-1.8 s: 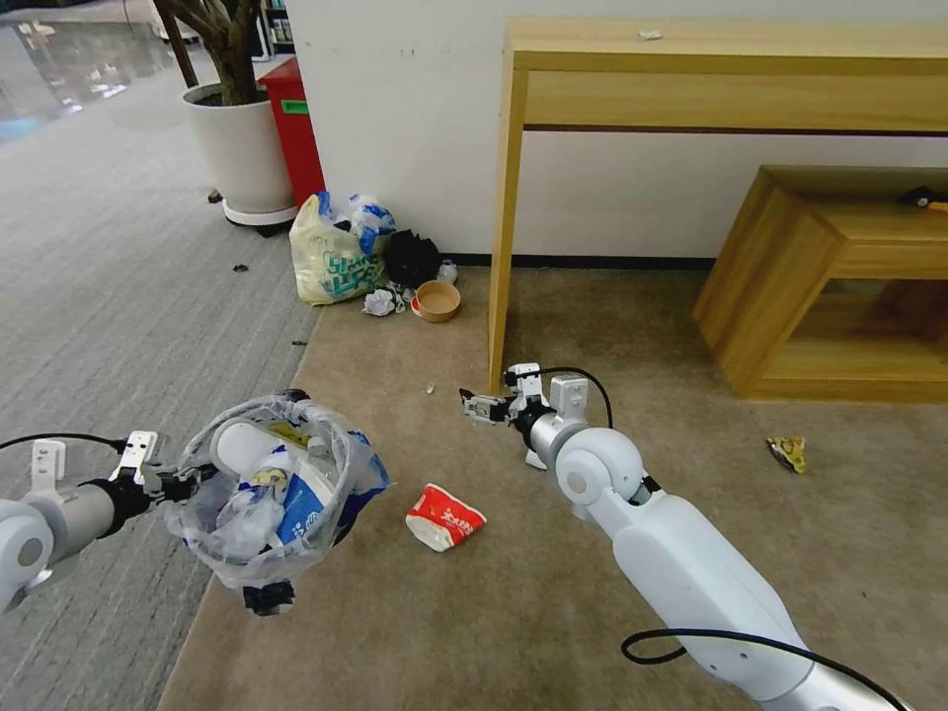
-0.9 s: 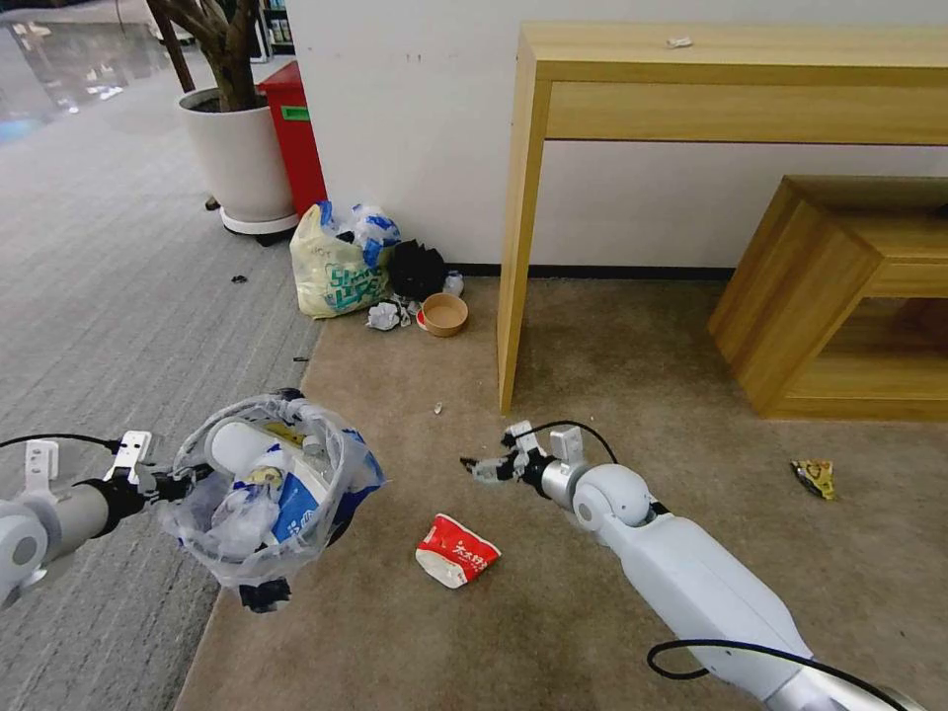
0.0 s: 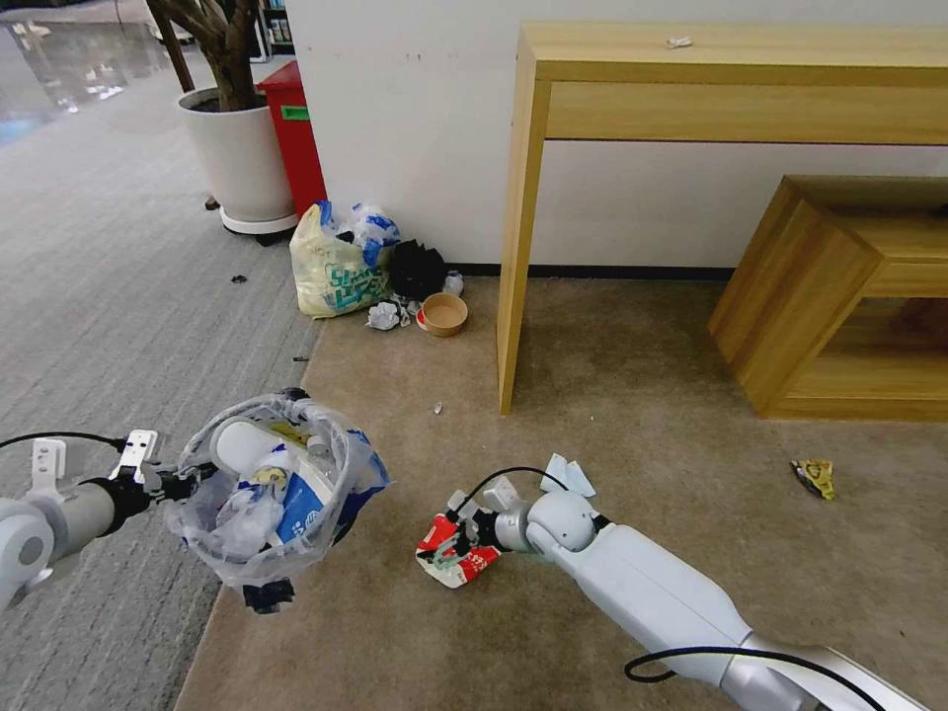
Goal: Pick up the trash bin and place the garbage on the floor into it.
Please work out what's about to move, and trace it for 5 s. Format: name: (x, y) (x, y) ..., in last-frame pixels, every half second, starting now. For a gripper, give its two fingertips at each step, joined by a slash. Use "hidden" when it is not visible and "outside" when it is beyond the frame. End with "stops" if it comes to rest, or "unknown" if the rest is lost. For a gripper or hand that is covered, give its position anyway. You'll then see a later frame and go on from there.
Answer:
red and white packet: (456, 551) (456, 551) (456, 551) (455, 552) (456, 551) (459, 542) (478, 458) (465, 352) (346, 322) (255, 412) (258, 454)
robot's left gripper: (219, 467)/(219, 467) (218, 466)/(218, 466) (216, 465)/(217, 465) (218, 461)/(219, 461) (223, 461)/(223, 461) (223, 460)/(223, 460) (230, 465)/(230, 465) (233, 461)/(233, 461) (232, 462)/(232, 462) (232, 459)/(232, 459) (234, 454)/(234, 454)
robot's right gripper: (448, 519)/(418, 559) (447, 541)/(417, 584) (462, 553)/(430, 593) (469, 544)/(439, 578) (457, 552)/(444, 566) (452, 547)/(451, 547) (470, 465)/(469, 465) (492, 351)/(491, 352) (326, 317)/(326, 317) (224, 443)/(223, 444) (255, 463)/(254, 464)

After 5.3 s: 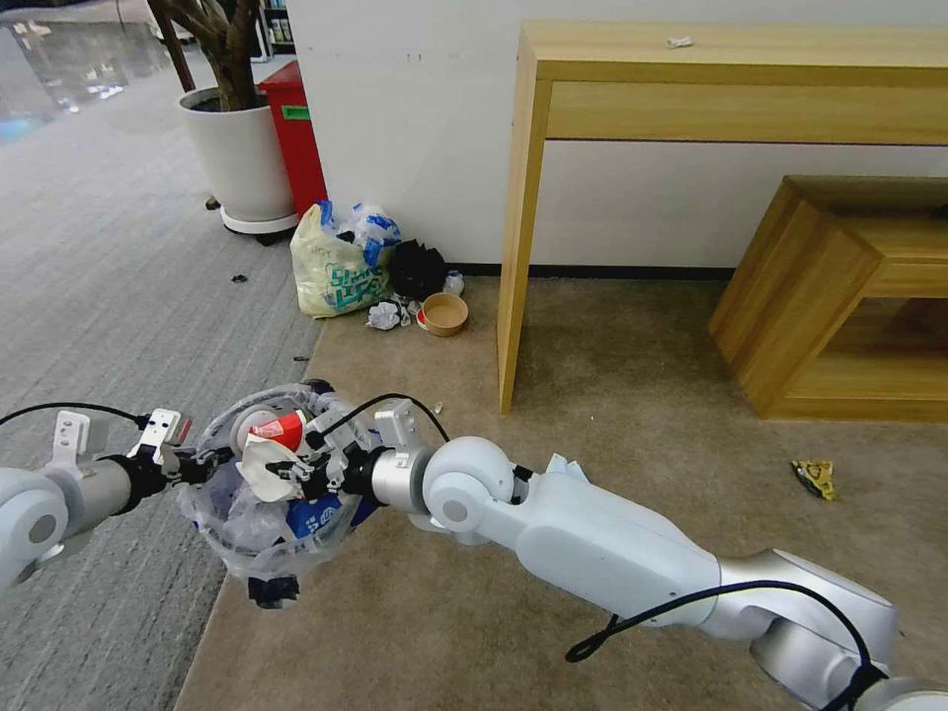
trash bin with plastic liner: (279, 486) (283, 486) (286, 486) (285, 487) (285, 488) (284, 489) (283, 488) (288, 486) (297, 490) (302, 494) (304, 496)
red and white packet: (277, 456) (290, 452) (287, 453) (293, 466) (298, 479) (302, 488) (301, 484) (305, 483) (312, 485) (317, 491) (318, 492)
robot's right gripper: (274, 463)/(273, 464) (288, 457)/(284, 459) (306, 432)/(270, 451) (320, 416)/(261, 445) (320, 404)/(258, 430) (326, 383)/(264, 406) (403, 357)/(347, 375) (516, 351)/(463, 362) (612, 377)/(556, 385) (644, 391)/(586, 398) (650, 406)/(592, 410)

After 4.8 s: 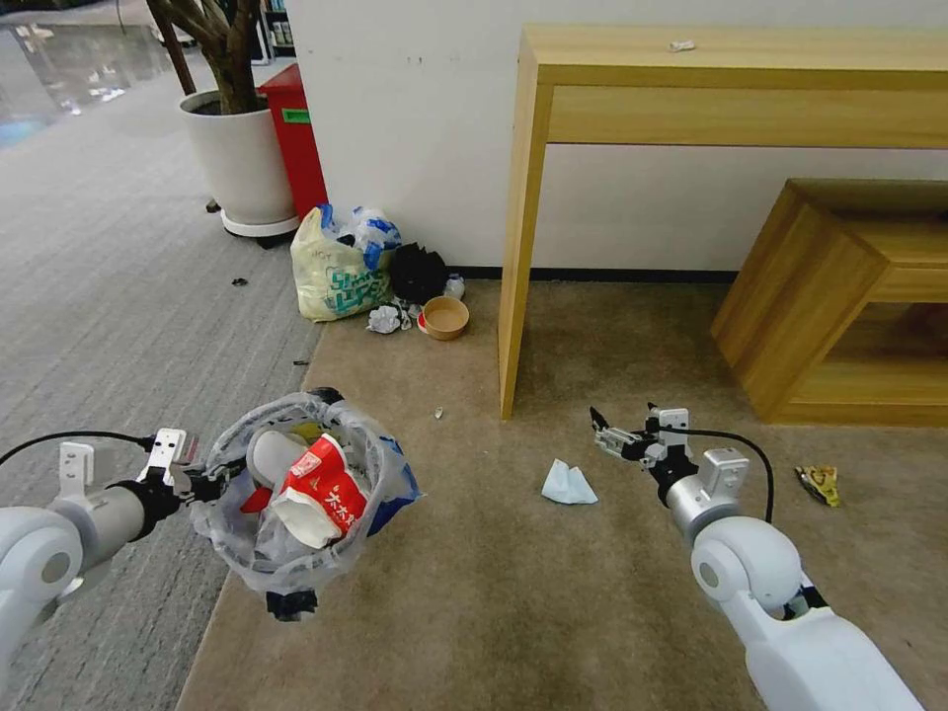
trash bin with plastic liner: (304, 496) (305, 496) (307, 496) (307, 493) (305, 487) (304, 486) (304, 485) (307, 486) (311, 493) (335, 495) (350, 494)
red and white packet: (318, 492) (320, 492) (323, 493) (323, 489) (321, 483) (320, 481) (321, 482) (324, 483) (329, 490) (352, 489) (367, 489)
pale blue tissue: (569, 484) (574, 507) (578, 538) (581, 554) (581, 554) (580, 554) (579, 554) (576, 545) (512, 406) (388, 383) (310, 386)
yellow snack wrapper: (819, 484) (834, 507) (851, 537) (861, 553) stops
robot's left gripper: (245, 462)/(245, 462) (249, 464)/(250, 464) (251, 464)/(251, 464) (252, 464)/(252, 464) (248, 454)/(248, 454) (247, 453)/(247, 453) (248, 450)/(249, 450) (252, 451)/(252, 451) (258, 456)/(258, 456) (281, 460)/(281, 460) (308, 448)/(308, 448)
robot's right gripper: (657, 399)/(598, 404) (644, 414)/(586, 418) (636, 421)/(580, 425) (602, 483)/(551, 483) (597, 526)/(547, 526) (592, 542)/(550, 539) (580, 549)/(568, 547) (582, 524)/(582, 524) (518, 387)/(518, 387) (377, 319)/(377, 319) (324, 383)/(324, 383)

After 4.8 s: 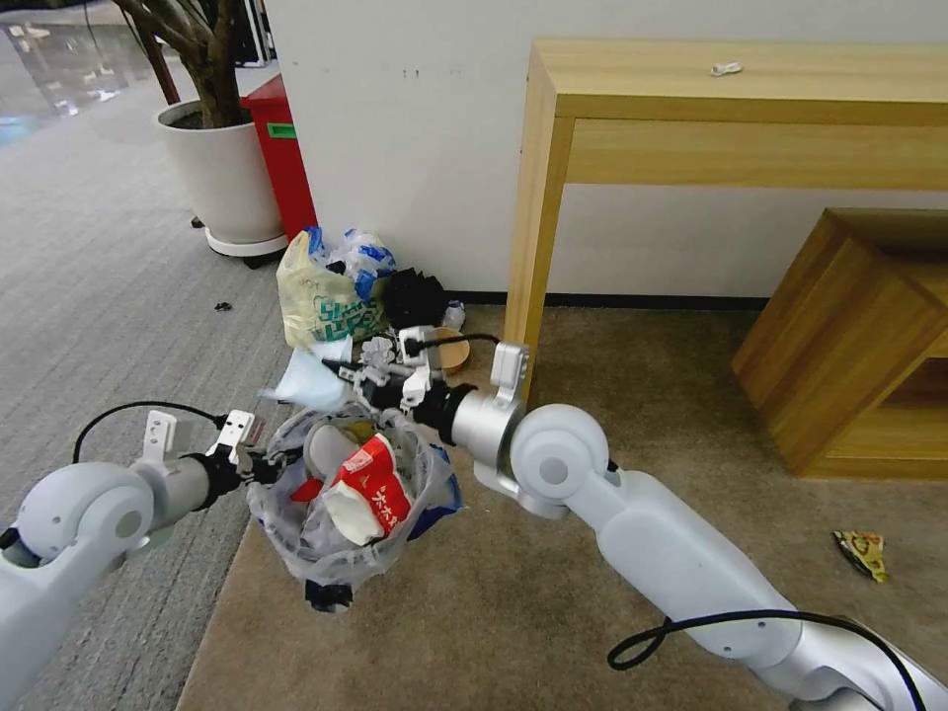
trash bin with plastic liner: (351, 496) (348, 490) (345, 483) (339, 486) (330, 487) (330, 492) (334, 494) (338, 498) (344, 505) (350, 512) (354, 517)
red and white packet: (367, 489) (367, 488) (367, 487) (357, 484) (345, 484) (344, 489) (347, 491) (351, 495) (357, 502) (364, 511) (368, 515)
pale blue tissue: (311, 375) (308, 404) (305, 433) (304, 446) (293, 450) (293, 457) (297, 461) (301, 465) (307, 473) (313, 481) (316, 487)
yellow snack wrapper: (861, 553) (861, 553) (861, 553) (861, 553) (861, 553) (861, 553) (861, 553) (861, 553) (809, 554) hidden (597, 554)
robot's left gripper: (302, 454)/(302, 454) (307, 444)/(307, 444) (303, 443)/(303, 443) (295, 445)/(295, 445) (280, 449)/(280, 449) (279, 457)/(279, 457) (281, 462)/(281, 462) (284, 464)/(284, 464) (291, 469)/(291, 469) (295, 477)/(295, 477) (297, 482)/(297, 482)
robot's right gripper: (330, 360)/(330, 360) (314, 406)/(314, 406) (327, 418)/(318, 420) (350, 396)/(308, 402) (401, 355)/(342, 367) (527, 383)/(471, 400) (603, 410)/(543, 423) (668, 431)/(603, 438) (676, 433)/(610, 439) (684, 437)/(616, 442) (680, 446)/(613, 450)

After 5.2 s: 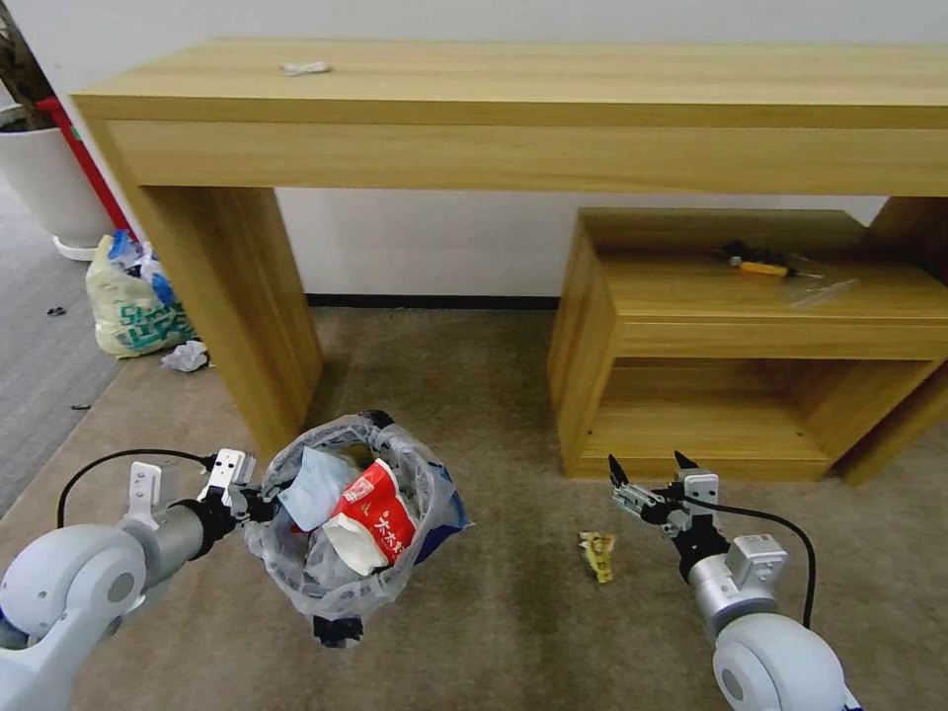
trash bin with plastic liner: (355, 518) (354, 523) (351, 526) (350, 524) (348, 520) (347, 516) (349, 508) (362, 488) (367, 484) stops
red and white packet: (369, 517) (369, 521) (366, 526) (366, 523) (364, 520) (363, 516) (365, 507) (376, 486) (380, 483) stops
pale blue tissue: (317, 489) (317, 493) (317, 495) (315, 493) (314, 489) (313, 485) (315, 476) (328, 455) stops
yellow snack wrapper: (597, 554) (594, 554) (591, 554) (591, 554) (591, 543) (591, 531) (560, 438) (456, 354) (415, 359) (389, 385) (363, 412)
robot's left gripper: (299, 483)/(299, 483) (297, 487)/(298, 487) (296, 488)/(296, 488) (296, 487)/(296, 487) (293, 482)/(294, 482) (293, 478)/(293, 478) (294, 473)/(294, 474) (310, 452)/(310, 452) (338, 435)/(338, 436) (332, 437)/(332, 437) (325, 443)/(325, 443)
robot's right gripper: (678, 453)/(612, 457) (674, 501)/(617, 500) (642, 537)/(592, 537) (614, 546)/(569, 546) (601, 548)/(572, 546) (589, 542)/(586, 542) (566, 410)/(566, 410) (447, 334)/(447, 334) (376, 389)/(375, 389) (365, 416)/(364, 416) (374, 412)/(356, 421)

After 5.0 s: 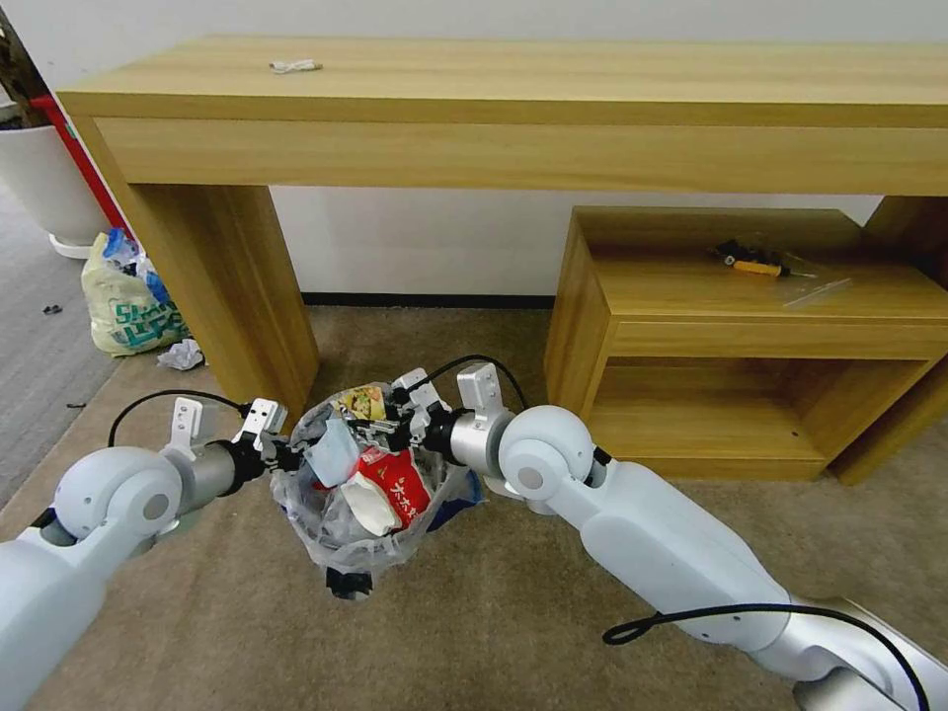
trash bin with plastic liner: (373, 483) (369, 481) (362, 481) (350, 482) (339, 488) (329, 506) (317, 528) stops
red and white packet: (385, 486) (381, 483) (376, 478) (365, 478) (353, 483) (344, 503) (331, 524) (329, 527) (328, 526) (328, 519) (328, 510)
pale blue tissue: (332, 450) (328, 449) (321, 449) (309, 450) (298, 458) (290, 476) (281, 499) (279, 504) (276, 505) (279, 498) (283, 490)
yellow snack wrapper: (363, 412) (361, 414) (355, 416) (344, 417) (332, 422) (325, 443) (315, 468) (311, 474) (309, 474) hidden hidden
robot's left gripper: (325, 443)/(325, 443) (322, 442)/(322, 442) (316, 443)/(316, 443) (300, 444)/(301, 444) (290, 449)/(290, 449) (280, 471)/(280, 471) (267, 495)/(267, 495) (266, 501)/(267, 501) (265, 505)/(265, 505) (260, 503)/(271, 504) (244, 500)/(281, 504)
robot's right gripper: (374, 412)/(356, 421) (387, 394)/(341, 418) (394, 365)/(336, 392) (488, 323)/(431, 340) (609, 347)/(547, 365) (675, 404)/(604, 419) (704, 414)/(628, 424) stops

